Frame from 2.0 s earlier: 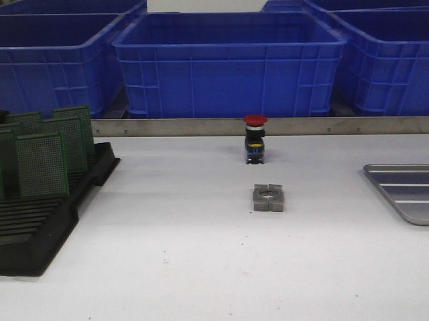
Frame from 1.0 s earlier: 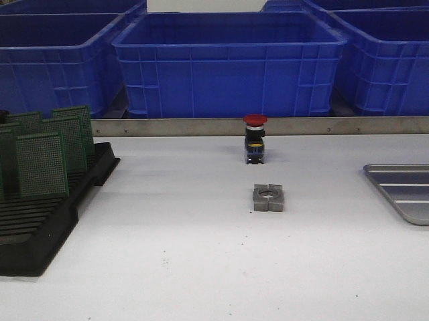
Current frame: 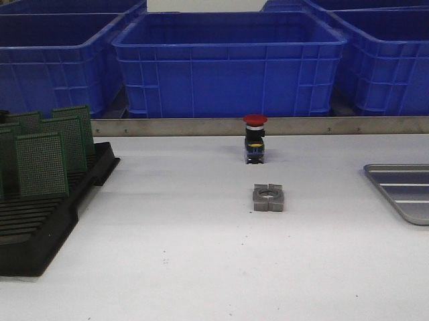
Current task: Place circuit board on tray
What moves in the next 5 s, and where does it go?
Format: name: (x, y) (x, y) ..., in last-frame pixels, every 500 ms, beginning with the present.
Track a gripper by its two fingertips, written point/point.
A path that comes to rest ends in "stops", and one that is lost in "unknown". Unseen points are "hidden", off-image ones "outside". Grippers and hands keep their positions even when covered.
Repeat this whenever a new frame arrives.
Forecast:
green circuit board: (42, 165) (42, 165) (42, 165) (42, 165) (41, 165) (40, 165) (47, 138) (86, 66) (167, 42) (205, 44) (206, 44)
robot's left gripper: outside outside outside (17, 105)/outside (32, 135)/(12, 156) (32, 142)/(25, 150) (32, 129)/(32, 129) (56, 50)/(55, 51) (171, 24)/(170, 24) (188, 22)/(187, 22) (188, 22)/(188, 22)

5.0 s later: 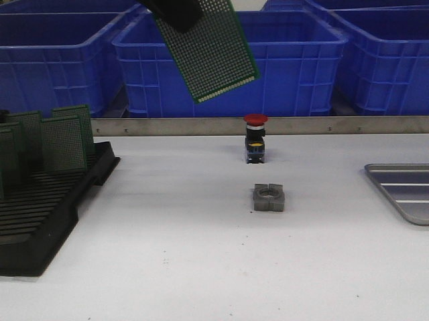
green circuit board: (206, 44) (206, 44) (206, 43) (206, 43) (207, 43) (208, 43) (209, 45) (298, 21) (358, 89) (414, 167) (417, 190)
robot's left gripper: (188, 22)/(188, 22) (189, 21)/(188, 21) (189, 21)/(188, 21) (189, 21)/(189, 21) (189, 21)/(189, 21) (189, 21)/(189, 21) (194, 16)/(192, 18) (198, 13)/(189, 20) stops
robot's right gripper: outside outside outside outside (267, 25)/(277, 37) (233, 48)/(240, 53) (236, 51)/(236, 51) (315, 30)/(315, 30) outside outside (428, 171)/outside

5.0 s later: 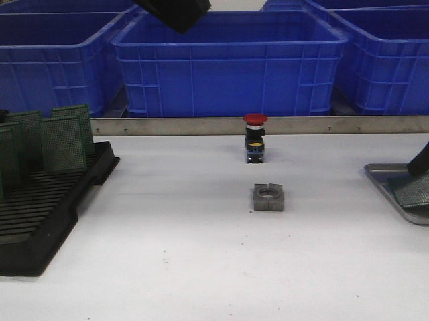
green circuit board: (64, 144) (64, 144) (64, 144) (64, 144) (64, 144) (64, 144) (60, 145) (67, 105) (139, 69) (222, 60) (222, 60)
robot's left gripper: (198, 13)/(189, 20) (198, 13)/(189, 20) (166, 31)/(152, 47) (64, 51)/(60, 68) (52, 104)/(45, 124) (56, 121)/(48, 141) (53, 132)/(52, 136) (57, 98)/(57, 98) (125, 20)/(125, 20) (211, 50)/(211, 50) (211, 50)/(211, 50)
robot's right gripper: (427, 169)/outside outside outside outside outside outside outside outside outside (408, 111)/outside (338, 58)/(345, 74)

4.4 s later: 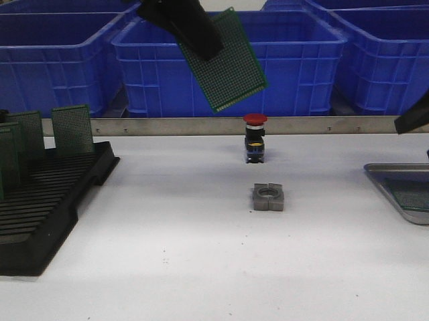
green circuit board: (222, 60) (222, 60) (223, 60) (223, 60) (223, 60) (250, 63) (315, 71) (381, 79) (426, 119) (417, 163) (410, 187)
robot's right gripper: (417, 128)/outside (354, 65)/(362, 83) (287, 38)/(291, 49) (264, 54)/(273, 58) (241, 57)/(251, 60) (246, 62)/(247, 62) (256, 63)/(256, 64) (376, 36)/(377, 37) outside outside outside

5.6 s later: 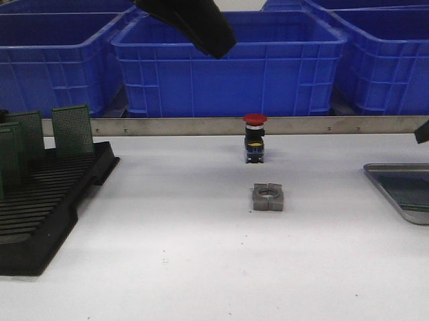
robot's left gripper: (213, 44)/(218, 47) outside outside outside outside outside outside outside outside outside outside
robot's right gripper: outside (384, 11)/(418, 28) outside outside outside outside stops

